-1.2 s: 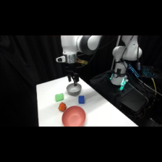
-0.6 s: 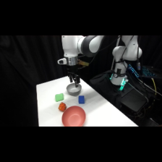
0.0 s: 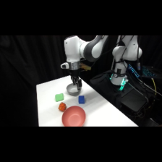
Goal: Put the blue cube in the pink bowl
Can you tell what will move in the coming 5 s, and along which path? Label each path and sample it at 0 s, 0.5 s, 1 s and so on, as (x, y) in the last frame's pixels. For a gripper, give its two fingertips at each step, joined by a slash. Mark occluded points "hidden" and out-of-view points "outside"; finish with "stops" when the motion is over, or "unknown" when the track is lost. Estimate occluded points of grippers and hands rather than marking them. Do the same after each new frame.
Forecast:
blue cube: (82, 100) (82, 100) (82, 100) (82, 100) (82, 100) (82, 100) (82, 100) (82, 99) (82, 97) (81, 92) (79, 87)
gripper: (74, 85)/(79, 90) (76, 88)/(80, 93) (79, 90)/(82, 96) (80, 93)/(81, 99) (80, 95)/(81, 101) (81, 95)/(82, 102) (81, 96)/(82, 103) (81, 99)/(81, 102) (81, 97)/(82, 101) (81, 91)/(81, 95) (79, 85)/(79, 88)

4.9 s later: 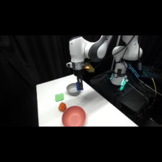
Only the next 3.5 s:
blue cube: (79, 86) (78, 89) (77, 91) (74, 97) (72, 105) (75, 112) (76, 117) (77, 117)
gripper: (79, 86)/(80, 89) (77, 85)/(79, 88) (76, 89)/(79, 92) (72, 95)/(75, 99) (71, 103)/(74, 107) (73, 111)/(76, 115) (71, 110)/(78, 117) (70, 103)/(78, 110)

